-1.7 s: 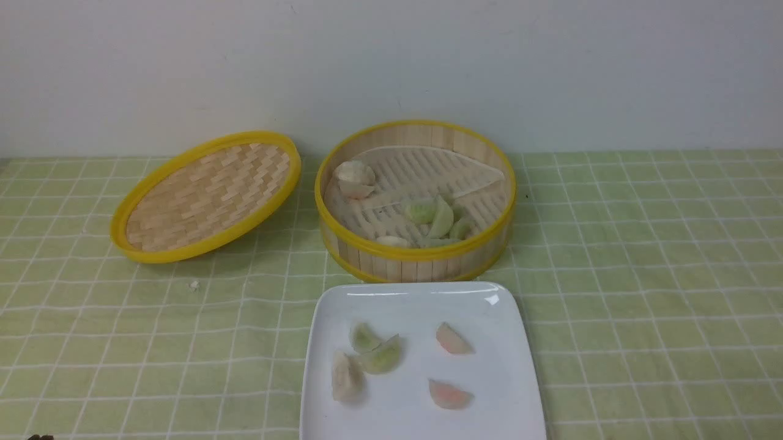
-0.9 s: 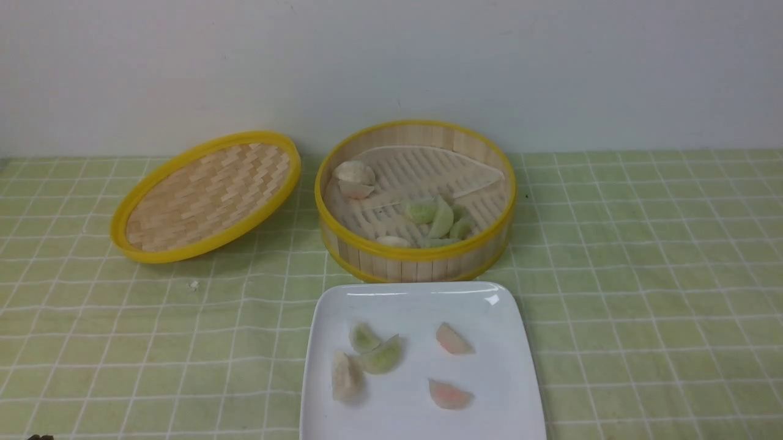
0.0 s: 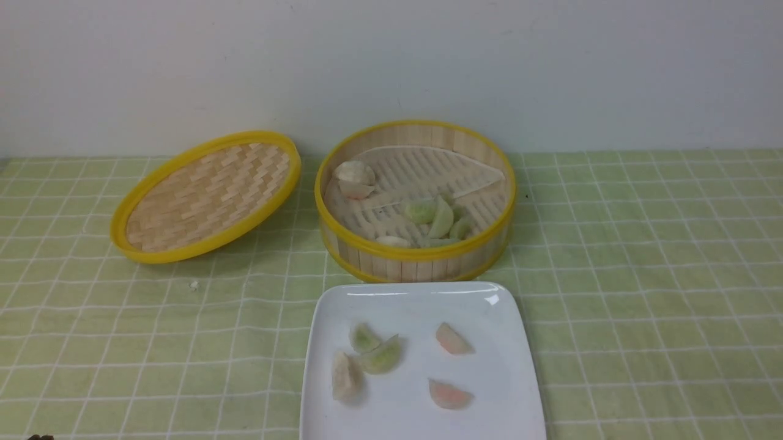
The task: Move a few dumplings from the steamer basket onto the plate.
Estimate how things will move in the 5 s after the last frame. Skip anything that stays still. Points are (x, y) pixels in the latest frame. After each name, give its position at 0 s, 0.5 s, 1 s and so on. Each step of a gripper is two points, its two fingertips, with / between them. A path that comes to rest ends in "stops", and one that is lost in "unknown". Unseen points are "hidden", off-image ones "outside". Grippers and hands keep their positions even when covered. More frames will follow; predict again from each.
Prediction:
pale green dumpling: (442, 219) (442, 219) (442, 219) (442, 220) (443, 221) (453, 228) (469, 239) (456, 297) (418, 373) (415, 352) (415, 350)
robot's right gripper: outside outside (759, 127)/(759, 127) (522, 135)/(527, 134) (429, 212)/(464, 198) (441, 214)/(455, 208) (450, 108)/(468, 102) (444, 330)/(461, 321) (395, 351)/(421, 334) (405, 195)/(449, 176) (432, 200)/(469, 183)

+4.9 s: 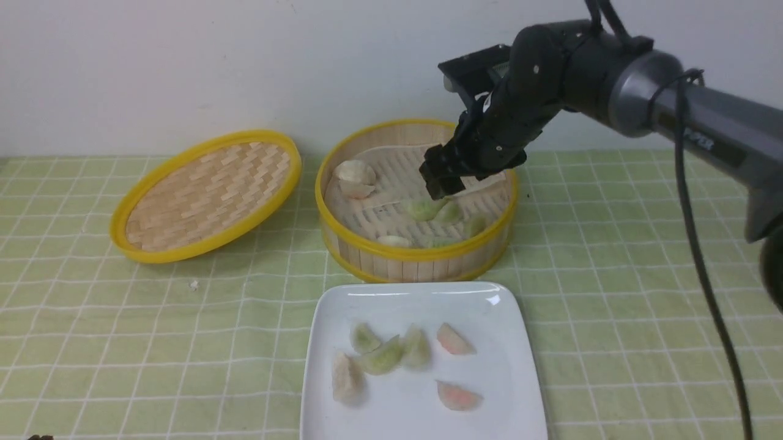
green dumpling: (448, 213) (457, 175) (465, 138) (481, 152) (512, 336) (489, 368) (488, 379) stops
robot's right gripper: (435, 190)/(473, 175) (434, 222)/(466, 203) (445, 179)/(466, 166) (459, 142)/(486, 132) (499, 349)/(523, 337) (472, 364)/(506, 349) (490, 261)/(495, 258) outside outside outside outside

